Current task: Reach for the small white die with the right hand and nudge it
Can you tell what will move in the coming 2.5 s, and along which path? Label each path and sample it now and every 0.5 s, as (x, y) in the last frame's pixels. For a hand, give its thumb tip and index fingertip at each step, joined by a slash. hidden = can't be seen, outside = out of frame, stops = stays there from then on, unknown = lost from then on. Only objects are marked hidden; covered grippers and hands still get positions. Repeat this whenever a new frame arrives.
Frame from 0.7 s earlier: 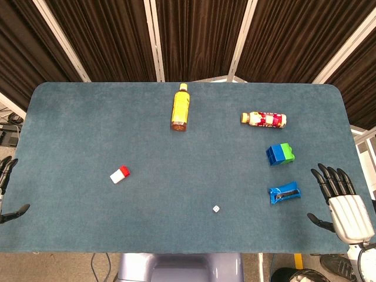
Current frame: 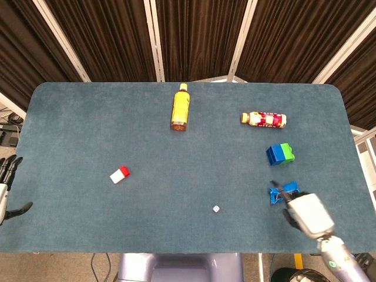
left robot hand: (32, 203)/(22, 157) (35, 201)/(26, 156) (35, 201)/(27, 157) (36, 202)/(28, 157) stops
right robot hand: (284, 210)/(272, 182) (250, 218)/(228, 206) (236, 221)/(215, 211) (235, 218)/(215, 208) (238, 216)/(219, 206) (243, 211)/(224, 200)

